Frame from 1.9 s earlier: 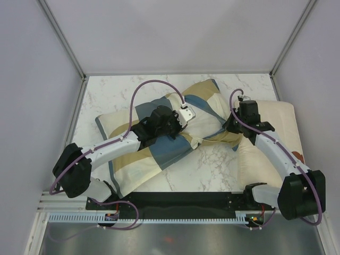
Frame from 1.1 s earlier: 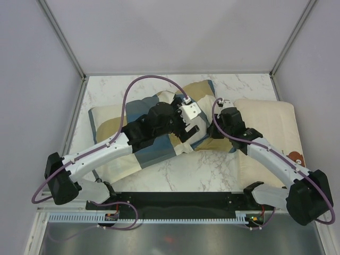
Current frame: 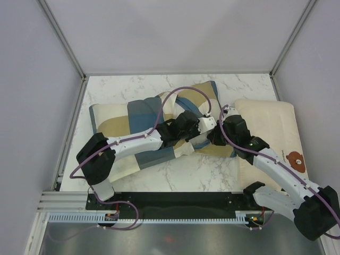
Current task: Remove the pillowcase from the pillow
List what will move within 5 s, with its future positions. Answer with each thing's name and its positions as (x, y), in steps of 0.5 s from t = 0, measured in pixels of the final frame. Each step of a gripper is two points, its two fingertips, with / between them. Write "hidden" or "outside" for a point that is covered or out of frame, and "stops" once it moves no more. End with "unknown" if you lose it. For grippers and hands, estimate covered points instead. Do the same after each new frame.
blue, tan and cream checked pillowcase: (156, 128) (152, 133) (150, 135) (153, 135) (165, 135) (165, 133) (150, 131) (151, 131) (151, 130) (147, 131) (142, 133)
white pillow: (154, 129) (150, 133) (148, 135) (151, 136) (164, 135) (163, 134) (148, 131) (149, 131) (149, 130) (145, 132) (139, 134)
robot's left gripper: (194, 129)/(194, 129) (183, 129)/(183, 129) (181, 129)/(181, 129) (171, 123)/(171, 123) (140, 109)/(140, 109) (150, 109)/(153, 111) (184, 115)/(198, 130) (184, 118)/(197, 132) (190, 124)/(190, 124) (183, 120)/(183, 120) (172, 119)/(172, 119)
robot's right gripper: (208, 137)/(208, 137) (205, 130)/(205, 130) (210, 130)/(210, 130) (207, 127)/(207, 127) (221, 128)/(221, 128) (223, 131)/(223, 131) (201, 132)/(201, 132) (200, 133)/(200, 133) (204, 135)/(204, 135) (205, 131)/(205, 131) (200, 127)/(200, 127)

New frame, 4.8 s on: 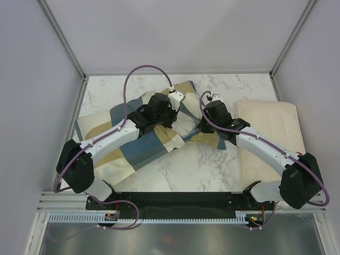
blue, tan and cream checked pillowcase: (143, 133) (140, 133) (137, 133) (135, 133) (133, 133) (131, 132) (123, 129) (118, 127) stops
white pillow: (140, 134) (136, 134) (134, 134) (132, 134) (130, 134) (128, 132) (118, 130) (110, 129) stops
robot's left gripper: (174, 118)/(174, 118) (168, 118)/(168, 118) (165, 116)/(165, 116) (160, 114)/(160, 114) (153, 112)/(153, 112) (152, 113)/(152, 113) (150, 112)/(150, 112) (142, 107)/(142, 107) stops
robot's right gripper: (201, 126)/(201, 126) (199, 126)/(199, 126) (198, 123)/(198, 123) (198, 122)/(198, 122) (195, 122)/(195, 122) (191, 127)/(191, 127) (190, 125)/(201, 124) (174, 140)/(186, 136) (170, 127)/(183, 122) (180, 127)/(180, 127) (190, 121)/(190, 121)

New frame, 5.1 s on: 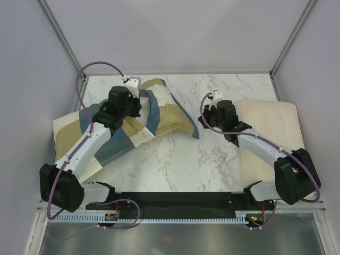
blue, tan and cream checked pillowcase: (116, 127) (116, 127) (116, 127) (115, 127) (115, 128) (116, 130) (113, 132) (112, 132) (112, 132) (114, 132) (119, 132)
white pillow: (108, 129) (108, 129) (108, 129) (108, 129) (109, 131) (109, 134) (107, 135) (106, 135) (106, 135) (108, 135) (115, 135)
robot's right gripper: (198, 119)/(198, 119) (194, 126)/(205, 121) (176, 131)/(186, 121) (174, 120)/(176, 117) (193, 115)/(193, 115) (201, 116)/(201, 116) (194, 123)/(203, 121) (143, 113)/(158, 106) (147, 113)/(160, 108) (158, 110)/(158, 110) (173, 110)/(173, 110)

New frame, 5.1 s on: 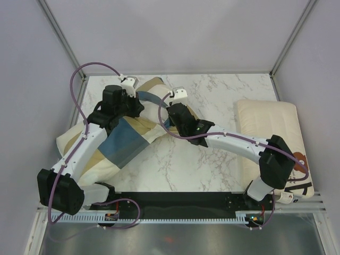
blue, tan and cream checked pillowcase: (120, 132) (123, 131) (131, 131) (156, 127) (132, 124) (131, 121) (132, 120) (134, 121) (130, 121) (118, 118) (117, 124)
white pillow: (116, 134) (120, 133) (129, 132) (153, 129) (130, 124) (128, 121) (129, 121) (130, 122) (125, 122) (109, 119) (106, 124)
robot's left gripper: (142, 107)/(142, 107) (143, 108)/(143, 108) (136, 106)/(136, 106) (139, 103)/(139, 103) (163, 107)/(174, 116) (170, 117)/(184, 127) (173, 116)/(185, 126) (179, 122)/(179, 122) (171, 117)/(171, 117) (145, 101)/(145, 101) (148, 113)/(148, 113)
robot's right gripper: (174, 111)/(174, 111) (181, 113)/(181, 113) (193, 116)/(193, 116) (214, 124)/(214, 124) (185, 122)/(185, 122) (184, 126)/(184, 126) (187, 127)/(187, 127) (190, 130)/(190, 130) (190, 128)/(190, 128) (203, 143)/(203, 143) (182, 122)/(189, 121)

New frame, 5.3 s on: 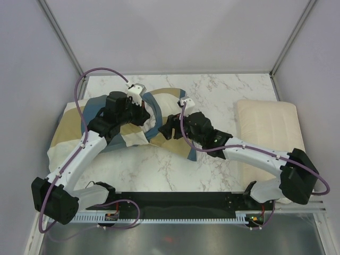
blue, tan and cream checked pillowcase: (117, 125) (117, 125) (122, 123) (124, 128) (125, 132) (128, 133) (127, 134) (127, 134) (128, 134) (134, 136) (135, 136)
white pillow: (107, 125) (108, 125) (114, 125) (117, 130) (118, 134) (118, 133) (117, 134) (117, 134) (117, 134) (126, 137) (127, 137)
robot's left gripper: (150, 116)/(150, 116) (150, 116)/(150, 116) (151, 116)/(151, 116) (153, 117)/(153, 117) (158, 118)/(170, 132) (155, 121)/(170, 135) (156, 121)/(171, 134) (160, 127)/(162, 129) (162, 130)/(162, 130) (157, 129)/(157, 129) (160, 128)/(167, 135)
robot's right gripper: (159, 129)/(169, 124) (159, 124)/(159, 124) (171, 121)/(171, 121) (177, 120)/(177, 120) (175, 127)/(175, 127) (173, 131)/(173, 131) (172, 133)/(172, 133) (172, 134)/(172, 134) (174, 135)/(174, 135) (180, 134)/(180, 134) (183, 134)/(183, 134)

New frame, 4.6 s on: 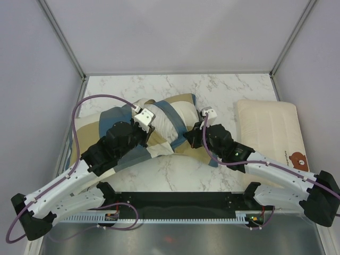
blue, tan and cream checked pillowcase: (135, 137) (135, 136) (135, 136) (136, 135) (137, 134) (116, 135) (119, 139) (118, 140) (117, 140) stops
white pillow: (128, 138) (127, 137) (126, 137) (128, 136) (128, 136) (105, 137) (109, 140) (108, 140) (107, 140) stops
robot's left gripper: (155, 127)/(155, 127) (159, 127)/(170, 137) (161, 123)/(173, 135) (169, 128)/(169, 128) (163, 125)/(163, 125) (148, 126)/(148, 126) (154, 131)/(154, 131) (150, 127)/(158, 135) (148, 122)/(160, 136) (149, 128)/(162, 142) (153, 135)/(154, 136)
robot's right gripper: (184, 134)/(184, 134) (181, 134)/(181, 134) (180, 135)/(180, 135) (184, 135)/(184, 135) (194, 129)/(194, 129) (210, 132)/(210, 132) (175, 133)/(182, 129) (166, 138)/(166, 138) (164, 138)/(164, 138) stops

